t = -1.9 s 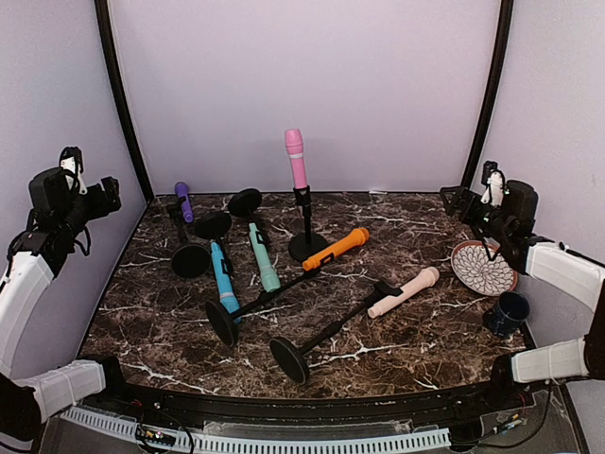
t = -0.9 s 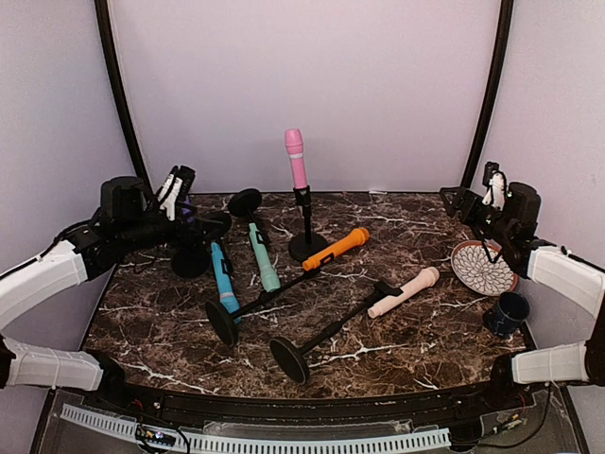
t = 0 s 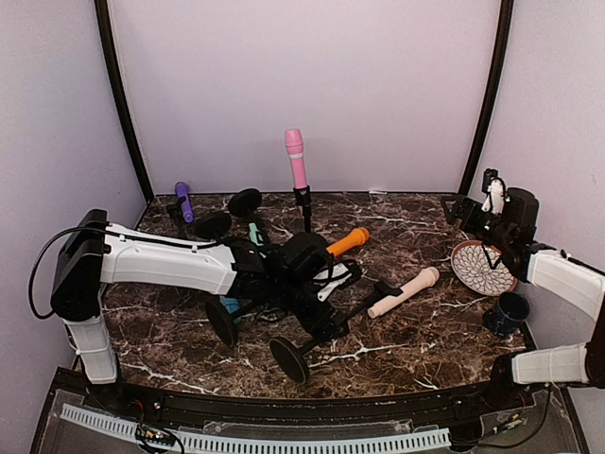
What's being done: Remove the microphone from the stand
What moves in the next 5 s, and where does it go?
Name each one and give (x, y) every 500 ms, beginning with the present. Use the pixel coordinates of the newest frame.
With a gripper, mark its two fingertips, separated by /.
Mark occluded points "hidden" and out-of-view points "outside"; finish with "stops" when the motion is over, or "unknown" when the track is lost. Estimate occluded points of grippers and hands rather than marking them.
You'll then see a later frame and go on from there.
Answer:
pale pink microphone: (405, 291) (405, 291) (405, 291) (409, 296) (408, 280) (394, 181) (377, 156) (369, 153) (364, 148) (363, 151) (365, 160)
black microphone stand: (329, 332) (329, 332) (329, 332) (331, 330) (330, 317) (328, 251) (321, 239) (316, 236) (312, 233) (313, 237) (328, 251)
robot's left gripper: (327, 309)/(347, 334) (312, 328)/(330, 346) (316, 338)/(325, 347) (319, 342)/(323, 346) (318, 327)/(322, 331) (321, 269)/(327, 272) (314, 253)/(321, 255) (306, 255)/(312, 257) (306, 252)/(312, 255) (303, 257)/(309, 260) (300, 241)/(327, 253)
robot's right gripper: (442, 199)/(467, 208) (442, 204)/(467, 213) (444, 203)/(469, 212) (444, 203)/(469, 212) (446, 197)/(472, 208) (441, 172)/(457, 183) (378, 184)/(389, 194) (354, 169)/(368, 181) (345, 158)/(358, 168) (345, 156)/(351, 162) (347, 167)/(354, 168)

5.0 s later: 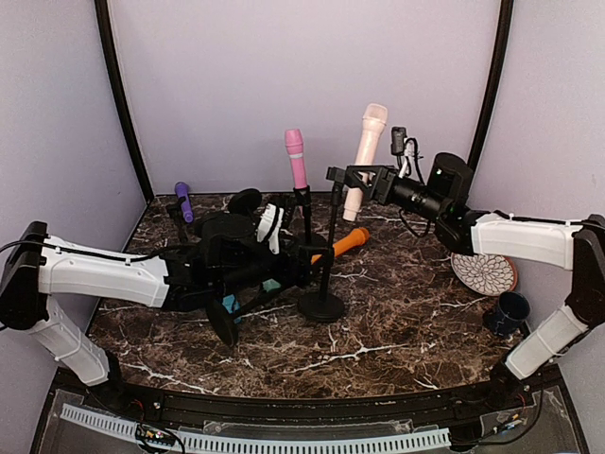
pale pink microphone: (365, 161) (360, 165) (370, 156) (374, 150) (377, 147) (360, 132) (321, 103) (283, 87) (273, 91) stops
black microphone stand: (330, 253) (332, 265) (333, 257) (333, 251) (334, 249) (321, 238) (290, 211) (258, 197) (250, 201) stops
robot's left gripper: (298, 240)/(327, 252) (296, 233)/(315, 250) (316, 273)/(328, 289) (330, 281)/(340, 296) (336, 284)/(339, 288) (325, 278)/(328, 282) (297, 225)/(301, 227) (269, 234)/(272, 236) (260, 237)/(264, 239) stops
robot's right gripper: (347, 170)/(354, 170) (345, 179)/(348, 175) (353, 171)/(355, 167) (358, 162)/(359, 158) (360, 157)/(362, 154) (371, 148)/(381, 148) (353, 173)/(363, 171) (272, 204)/(289, 200) (242, 208)/(260, 203) (240, 211)/(252, 206) (243, 210)/(250, 207)

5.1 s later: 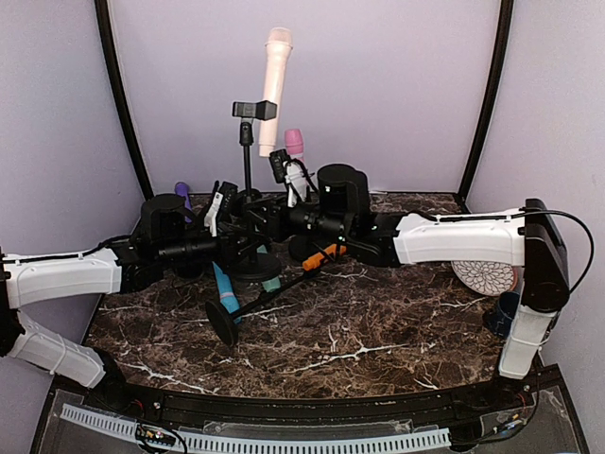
pale pink microphone: (273, 91) (285, 81) (282, 82) (276, 86) (270, 89) (270, 89) (270, 89) (272, 87) (284, 86) (296, 85) (276, 83)
black microphone stand: (250, 201) (258, 199) (255, 198) (249, 197) (244, 196) (244, 196) (245, 196) (247, 196) (256, 198) (266, 200) (256, 199)
robot's left gripper: (261, 237)/(264, 239) (270, 239)/(272, 242) (273, 239)/(274, 242) (262, 233)/(265, 235) (252, 230)/(257, 232) (252, 230)/(257, 232) (253, 231)/(258, 233) (254, 232)/(258, 234) (267, 239)/(270, 243) (276, 242)/(278, 246) (266, 241)/(268, 245)
robot's right gripper: (245, 208)/(251, 206) (255, 209)/(258, 206) (258, 208)/(259, 205) (267, 195)/(279, 188) (242, 208)/(260, 202) (237, 208)/(255, 204) (231, 203)/(245, 198) (238, 202)/(247, 199) (256, 207)/(260, 205) (265, 209)/(264, 206) (278, 198)/(280, 192)

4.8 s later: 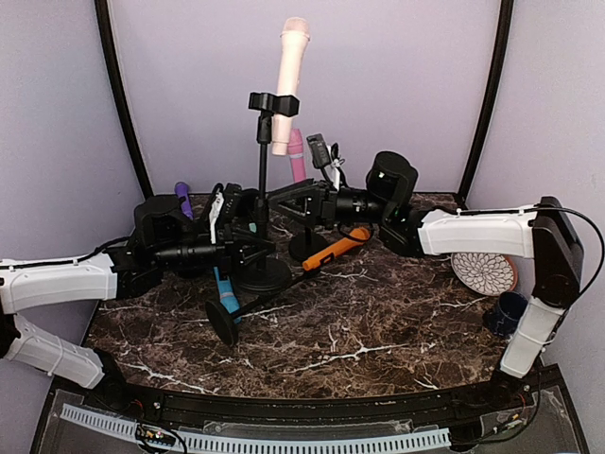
pale pink microphone: (288, 84) (250, 79) (247, 85) (251, 90) (265, 93) (278, 82) (303, 98) (317, 111) (327, 120) (316, 135) (321, 157)
black microphone stand: (263, 202) (241, 193) (236, 195) (240, 199) (247, 203) (257, 202) (275, 220) (280, 230) (284, 237) (282, 246) (295, 257)
robot's left gripper: (272, 242)/(274, 247) (251, 228)/(255, 231) (246, 230)/(250, 233) (248, 233)/(253, 236) (256, 240)/(260, 243) (271, 243)/(272, 248) (280, 258)/(282, 264) (282, 268)/(285, 273) (285, 273)/(288, 279) stops
robot's right gripper: (271, 203)/(271, 197) (273, 192)/(284, 188) (235, 205)/(250, 199) (228, 204)/(242, 198) (242, 205)/(246, 202) (261, 206)/(259, 198) (298, 172)/(304, 164) (318, 142)/(322, 132) (323, 104)/(332, 101) (302, 139)/(319, 133) (294, 178)/(310, 170)

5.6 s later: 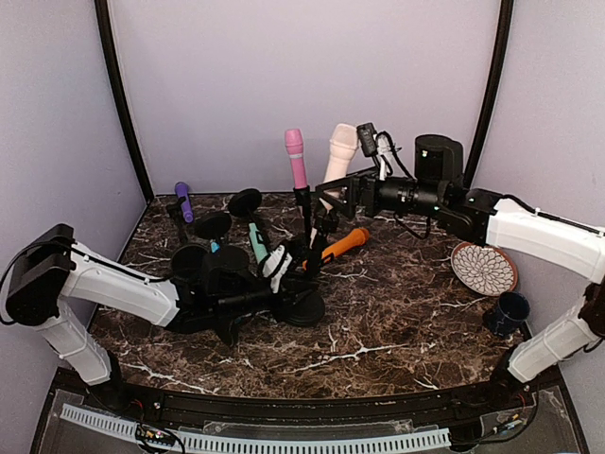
pale pink microphone: (332, 182) (360, 197) (362, 212) (357, 223) (354, 225) (354, 227) (354, 227) (354, 228) (354, 228) (372, 227) (403, 239)
black microphone stand: (313, 270) (333, 279) (333, 288) (331, 297) (332, 299) (332, 300) (332, 300) (331, 300) (329, 300) (328, 301) (343, 290)
robot's left gripper: (313, 279)/(317, 285) (330, 278)/(336, 282) (336, 292)/(341, 297) (327, 291)/(342, 303) (316, 259)/(339, 282) (322, 254)/(345, 277) (321, 250)/(341, 275) (325, 248)/(340, 267) (328, 254)/(336, 266) (326, 254)/(334, 265) (343, 247)/(351, 258)
robot's right gripper: (317, 190)/(339, 181) (340, 185)/(367, 181) (337, 193)/(361, 187) (338, 202)/(351, 196) (336, 206)/(348, 198) (336, 207)/(348, 199) (335, 208)/(346, 201) (334, 209)/(346, 201) (335, 209)/(347, 201) (352, 206)/(366, 200) (390, 207)/(405, 206)

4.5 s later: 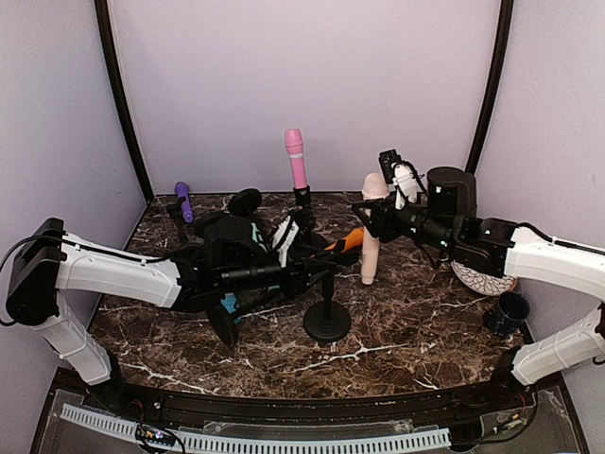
pale pink microphone: (372, 227) (403, 239) (423, 299) (427, 330) stops
black microphone stand: (328, 301) (343, 290) (364, 280) (385, 269) (402, 257) (407, 252) stops
robot's left gripper: (326, 254)/(334, 265) (346, 246)/(354, 257) (369, 239)/(377, 248) (392, 228)/(400, 237) (410, 215)/(417, 224) (414, 212)/(423, 221) (400, 228)/(416, 249) (371, 196)/(391, 220) (295, 227)/(318, 247) (272, 265)/(293, 280) (250, 292)/(269, 307)
robot's right gripper: (354, 205)/(369, 199) (391, 211)/(406, 210) (410, 277)/(425, 278) (416, 305)/(431, 307) (417, 299)/(440, 305) (418, 288)/(443, 296) (422, 275)/(448, 286) (421, 247)/(447, 258) (393, 243)/(414, 246) (385, 242)/(407, 243) (386, 241)/(408, 243)

